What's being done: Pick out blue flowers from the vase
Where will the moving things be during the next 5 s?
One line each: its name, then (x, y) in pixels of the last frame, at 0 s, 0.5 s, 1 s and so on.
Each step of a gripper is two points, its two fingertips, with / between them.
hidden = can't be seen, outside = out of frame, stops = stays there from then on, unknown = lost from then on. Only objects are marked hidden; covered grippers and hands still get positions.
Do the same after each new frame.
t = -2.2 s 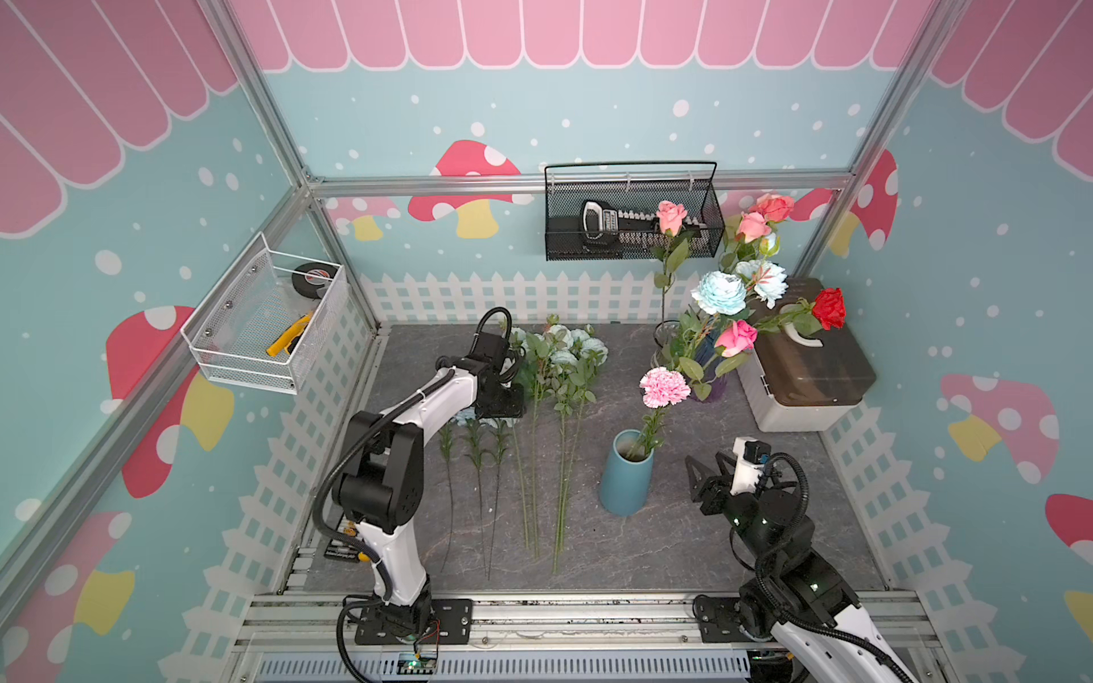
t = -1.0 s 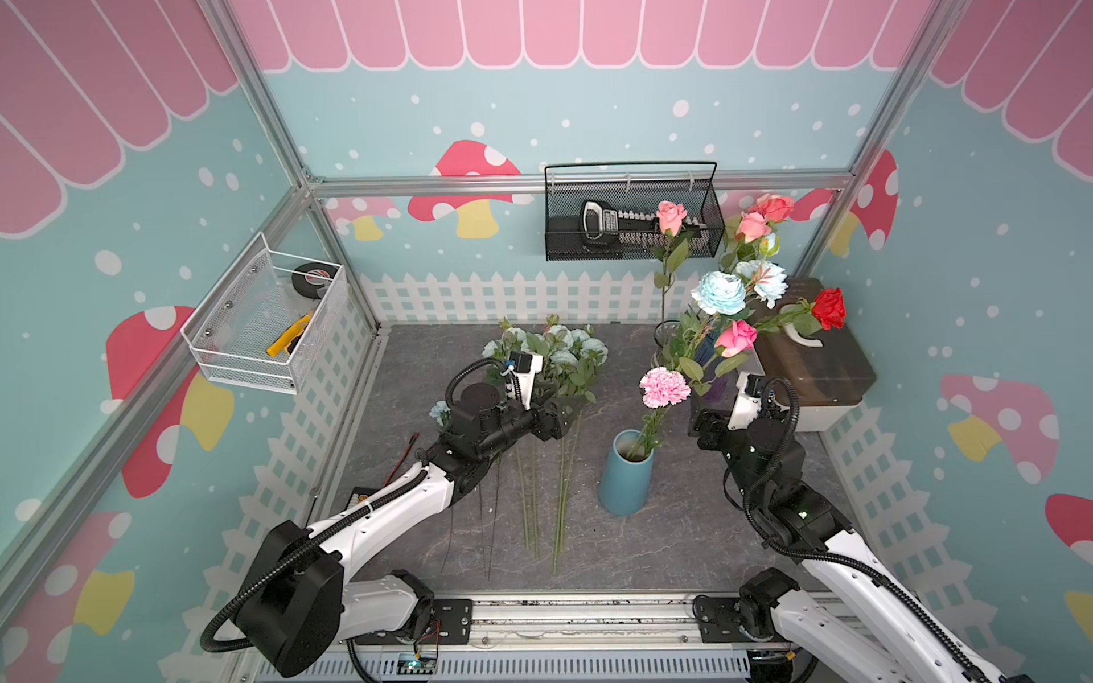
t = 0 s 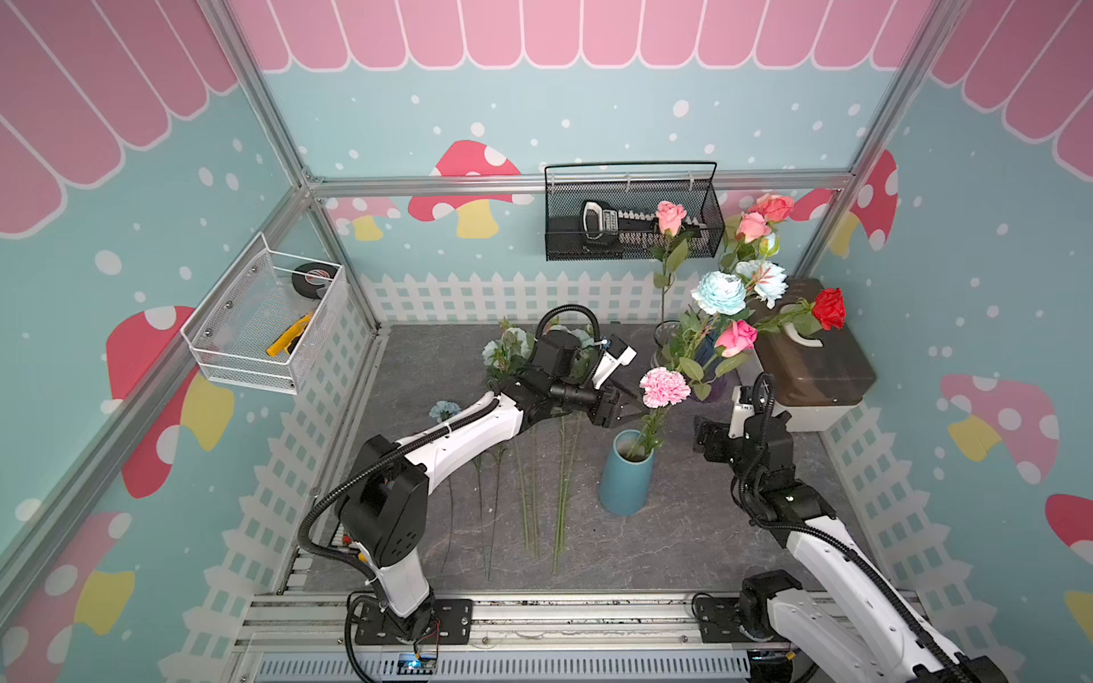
light blue peony stem: (705, 331) (708, 333) (710, 335) (710, 335) (709, 335) (709, 335) (661, 315) (649, 310) (643, 316) stops
bright pink rose: (697, 382) (698, 384) (700, 386) (700, 385) (700, 385) (700, 384) (674, 368) (660, 364) stops
robot's left gripper: (637, 399)/(648, 413) (646, 400)/(655, 412) (645, 400)/(654, 413) (654, 406)/(662, 419) (658, 406)/(663, 416) (662, 411)/(664, 414) (654, 403)/(655, 404) (637, 397)/(640, 400) (637, 392)/(647, 403) (630, 394)/(643, 406) (633, 400)/(642, 408)

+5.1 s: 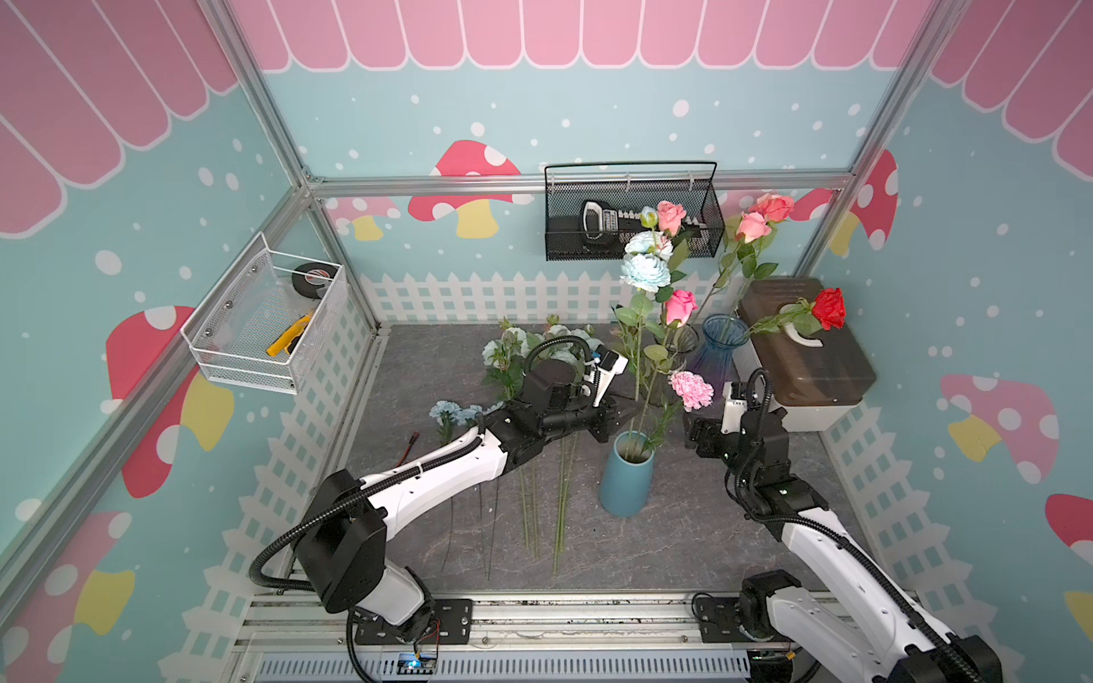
light blue peony stem: (644, 318) (642, 312) (626, 279) (590, 221) (539, 168) (524, 238) (517, 339) (506, 390) (498, 400) (493, 407) (495, 409)
robot's left gripper: (635, 402)/(642, 408) (641, 406)/(641, 407) (637, 382)/(638, 383) (623, 340)/(624, 341) (583, 309)/(585, 309) (543, 333)/(544, 334) (536, 403)/(537, 403) (516, 419)/(517, 419) (506, 424)/(507, 424) (496, 427)/(497, 427) (501, 423)/(505, 421)

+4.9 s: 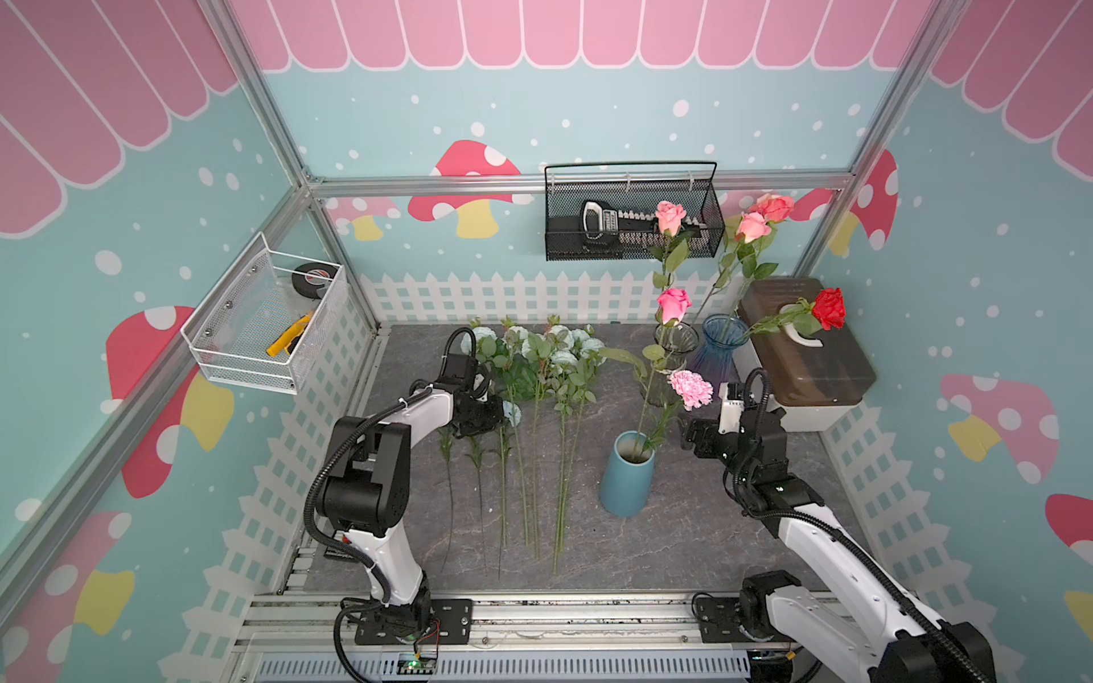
teal ceramic vase: (627, 473) (627, 473) (627, 473) (627, 473) (627, 473) (627, 473) (627, 473) (627, 473) (627, 472) (628, 470) (632, 447)
robot's left gripper: (502, 422)/(503, 422) (503, 409)/(528, 407) (507, 402)/(539, 404) (514, 392)/(548, 396) (518, 393)/(552, 399) (511, 393)/(545, 398) (507, 392)/(543, 397) (503, 391)/(539, 396) stops
robot's right gripper: (679, 415)/(717, 418) (676, 418)/(713, 420) (679, 419)/(713, 422) (692, 424)/(720, 423) (700, 448)/(719, 443) (684, 468)/(695, 455) (611, 470)/(624, 454) (613, 451)/(628, 437) (620, 461)/(631, 450) (614, 463)/(618, 459) (616, 440)/(619, 437)

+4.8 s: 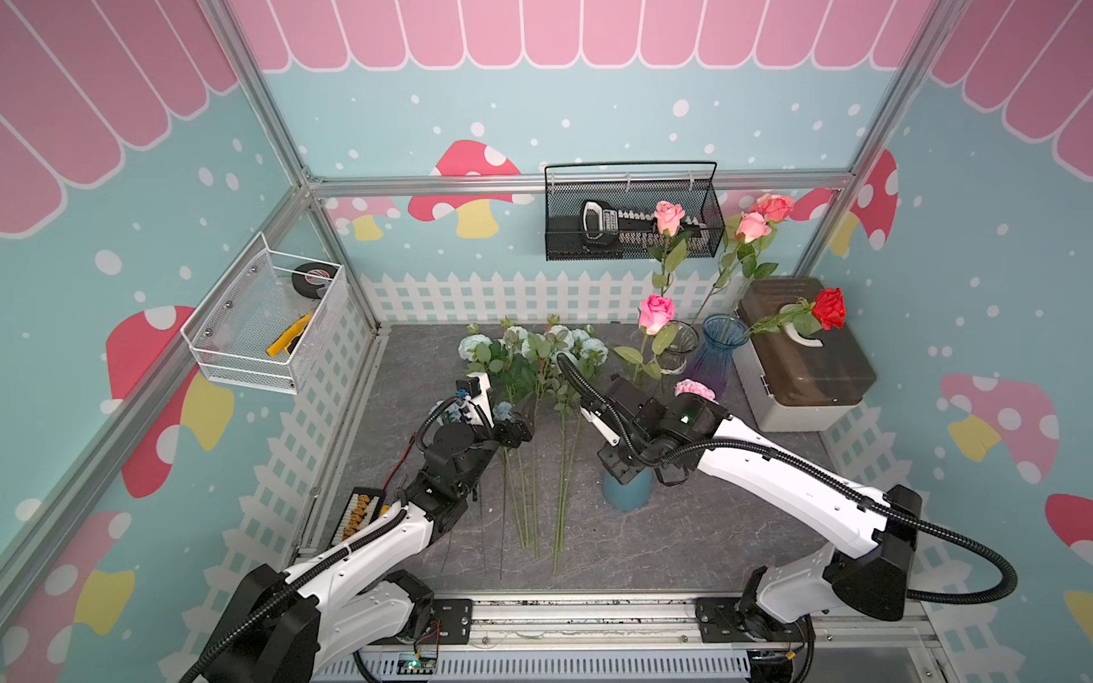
teal ceramic vase: (630, 464) (635, 422) (630, 390) (626, 376) (620, 364) stops
bright pink rose: (644, 367) (625, 326) (604, 305) (609, 288) (610, 278) (608, 275) (594, 273) stops
light pink carnation: (675, 425) (663, 382) (657, 354) hidden hidden (659, 323) stops
robot's left gripper: (499, 391)/(535, 395) (498, 391)/(534, 394) (497, 390)/(533, 394) (497, 390)/(533, 394) (497, 391)/(533, 395) (499, 392)/(534, 396) (499, 392)/(534, 396) (500, 393)/(535, 397) (444, 396)/(485, 394) (400, 427)/(443, 413) (402, 421)/(445, 409)
robot's right gripper: (615, 455)/(618, 452) (611, 416)/(614, 414) (608, 381)/(611, 379) (612, 366)/(614, 364) (605, 351)/(607, 350) (599, 351)/(614, 343) (593, 346)/(614, 335) (596, 335)/(620, 321) (653, 386)/(689, 369) (698, 414)/(739, 412) (727, 425)/(773, 432)

